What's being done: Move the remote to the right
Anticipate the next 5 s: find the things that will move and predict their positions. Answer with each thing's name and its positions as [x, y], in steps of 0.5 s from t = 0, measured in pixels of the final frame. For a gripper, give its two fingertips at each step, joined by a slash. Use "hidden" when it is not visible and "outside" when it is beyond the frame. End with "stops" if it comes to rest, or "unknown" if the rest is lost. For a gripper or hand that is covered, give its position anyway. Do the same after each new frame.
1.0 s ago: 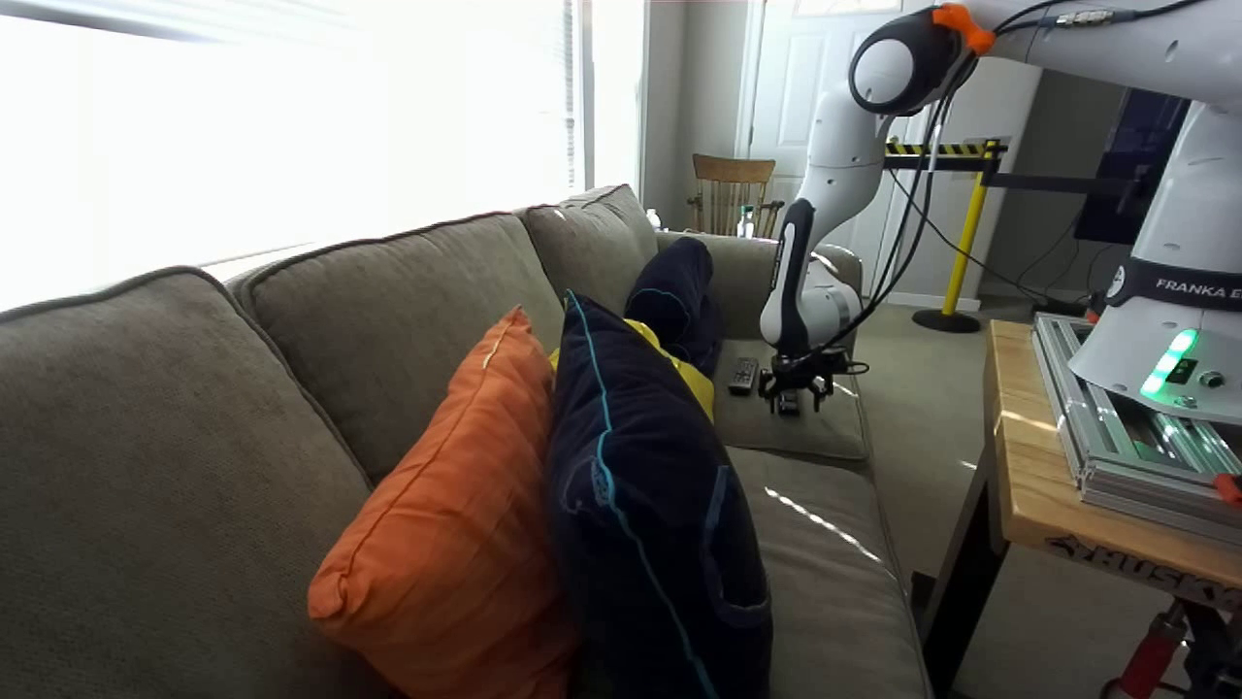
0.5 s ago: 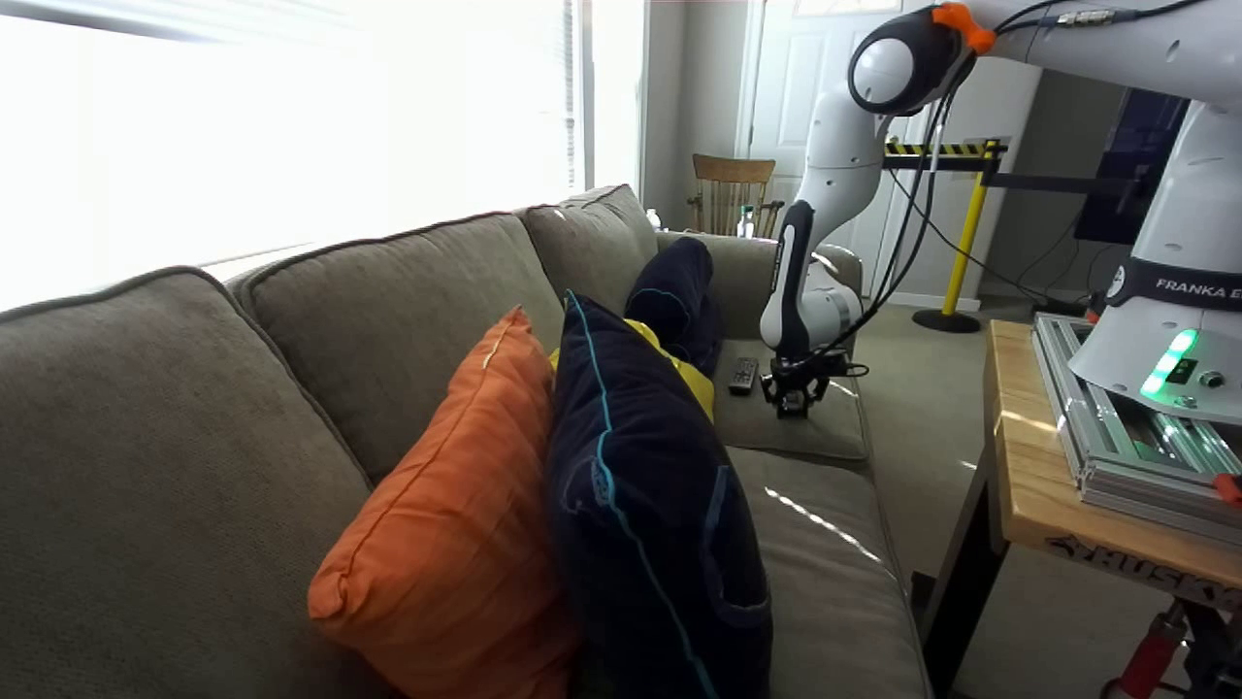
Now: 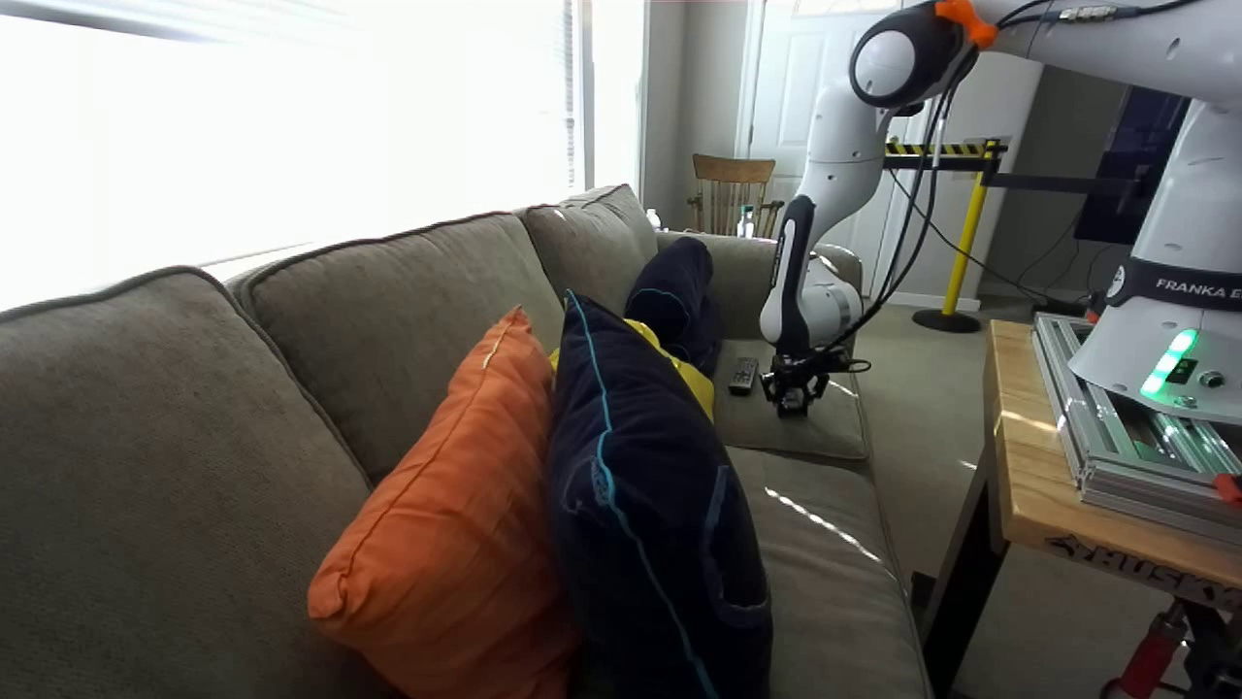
long black remote: [792, 392] [771, 384] [769, 384] [779, 385] [788, 387] [797, 389] [795, 395] [784, 393] [777, 395] [773, 400] [769, 405]
gripper: [803, 413]/[781, 414] [796, 392]/[774, 395] [804, 384]/[782, 387] [805, 385]/[782, 388] [828, 377]/[805, 380] [829, 353]/[803, 355] [817, 362]/[792, 363] [801, 354]/[777, 355] [790, 346]/[767, 348] [777, 349]/[756, 352] [776, 360]/[752, 364]

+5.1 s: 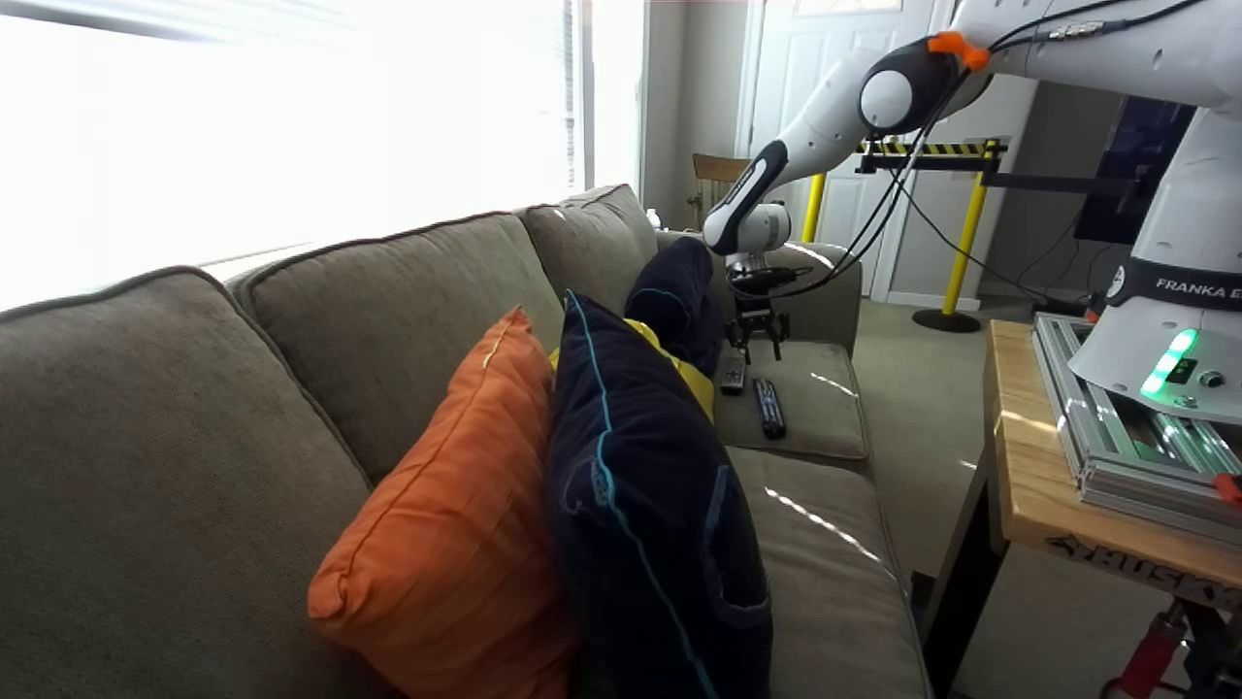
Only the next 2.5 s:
gripper: [780, 360]/[753, 365] [812, 341]/[777, 354] [813, 325]/[790, 344] [804, 325]/[792, 341] [808, 322]/[811, 334] [811, 323]/[817, 326]

